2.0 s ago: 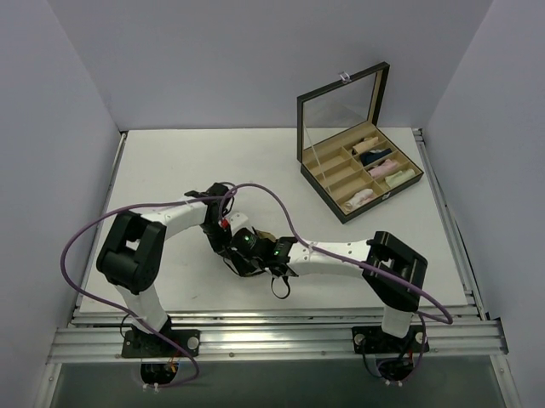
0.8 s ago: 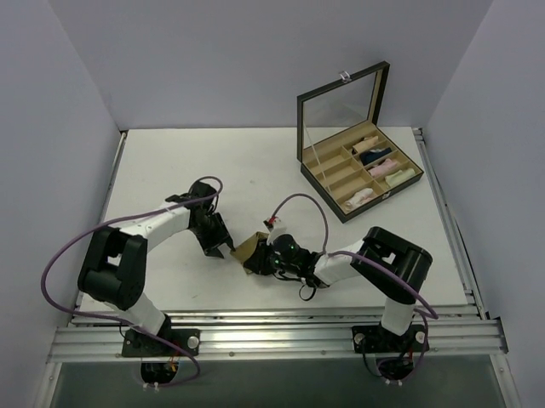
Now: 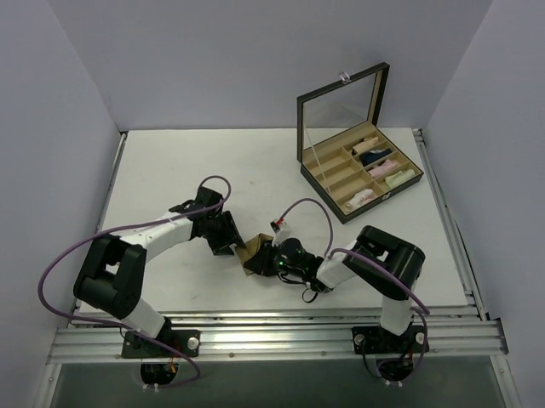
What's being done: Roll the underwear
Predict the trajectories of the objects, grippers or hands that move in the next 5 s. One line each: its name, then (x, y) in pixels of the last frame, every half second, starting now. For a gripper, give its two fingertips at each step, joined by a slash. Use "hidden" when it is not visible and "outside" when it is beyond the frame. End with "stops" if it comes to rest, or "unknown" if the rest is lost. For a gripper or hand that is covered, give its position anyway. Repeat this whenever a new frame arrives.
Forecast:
olive-brown underwear: (254, 253) (253, 258) (244, 267) (249, 268) (246, 270) (243, 272) (242, 271) (243, 270) (245, 269) hidden (241, 271)
robot's left gripper: (233, 252)/(245, 245) (246, 255)/(249, 253) (230, 269)/(235, 267) (230, 270)/(234, 269) (228, 272)/(232, 271) (207, 257)/(218, 251) (217, 267)/(229, 260) (227, 272)/(236, 266) (234, 267)/(236, 266) (231, 270)/(233, 269) (228, 274)/(230, 273)
robot's right gripper: (248, 268)/(248, 267) (246, 266)/(253, 264) (248, 276)/(259, 269) (229, 284)/(240, 274) (235, 283)/(236, 283) (242, 284)/(243, 283) (240, 283)/(241, 282) (239, 283)/(240, 283) (244, 284)/(254, 280) (232, 284)/(243, 276) (225, 291)/(236, 283)

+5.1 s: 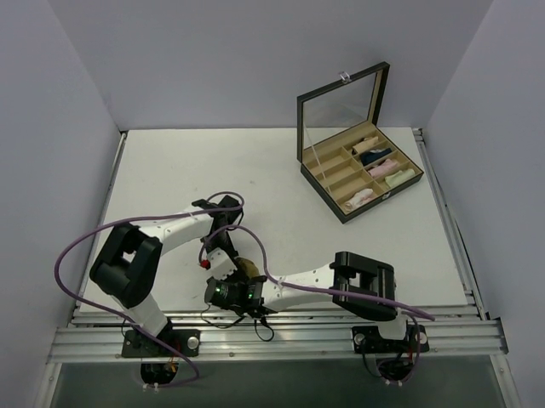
robot's left gripper: (227, 274)/(229, 274) (214, 265)/(223, 260) (215, 264)/(227, 258) (224, 269)/(233, 264) (234, 266)/(237, 264) (234, 266)/(238, 265) (234, 267)/(237, 265) (234, 267)/(237, 266) (217, 264)/(227, 258) (216, 267)/(227, 261) (226, 265)/(236, 260)
robot's right gripper: (227, 290)/(236, 283) (237, 286)/(239, 285) (236, 284)/(237, 283) (234, 283)/(235, 282) (238, 279)/(249, 275) (228, 287)/(241, 277) (233, 284)/(244, 274) (236, 285)/(245, 276) (241, 279)/(244, 278) (237, 276)/(239, 276) (237, 276)/(239, 276)

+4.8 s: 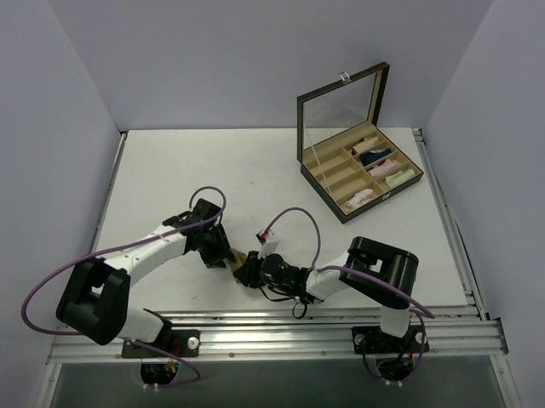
olive-brown underwear: (240, 265) (240, 265) (245, 264) (246, 263) (247, 263) (247, 263) (272, 232) (320, 172) (329, 180) (336, 185) (345, 189)
robot's left gripper: (225, 265)/(236, 259) (231, 263)/(238, 260) (240, 260)/(242, 259) (243, 259)/(244, 259) (243, 259)/(244, 259) (242, 259)/(244, 259) (216, 244)/(226, 239) (220, 235)/(229, 230) (220, 245)/(228, 240) (217, 250)/(226, 245) (218, 251)/(226, 246)
robot's right gripper: (237, 276)/(239, 276) (236, 276)/(238, 275) (247, 277)/(257, 274) (246, 274)/(261, 271) (244, 269)/(259, 268) (250, 270)/(250, 270) (262, 263)/(263, 263) (336, 167)/(338, 168) (332, 178)/(333, 179) (334, 178)/(335, 179) (346, 174)/(347, 175)

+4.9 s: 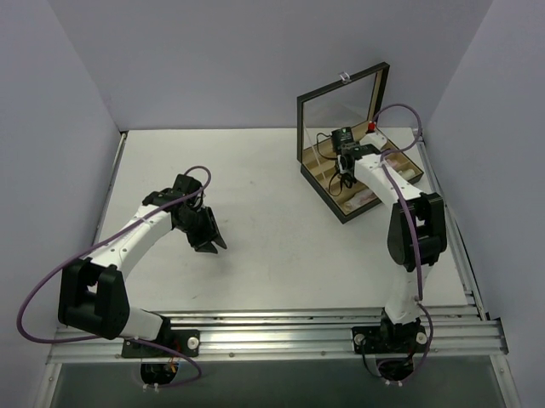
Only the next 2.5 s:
robot's left gripper: (217, 251)/(226, 246) (217, 253)/(226, 248) (216, 254)/(224, 249) (217, 248)/(226, 243) (225, 228)/(234, 222) (214, 189)/(237, 182)
robot's right gripper: (346, 173)/(347, 174) (345, 184)/(346, 185) (341, 191)/(342, 192) (338, 178)/(347, 185) (337, 173)/(339, 175) (285, 176)/(313, 180)

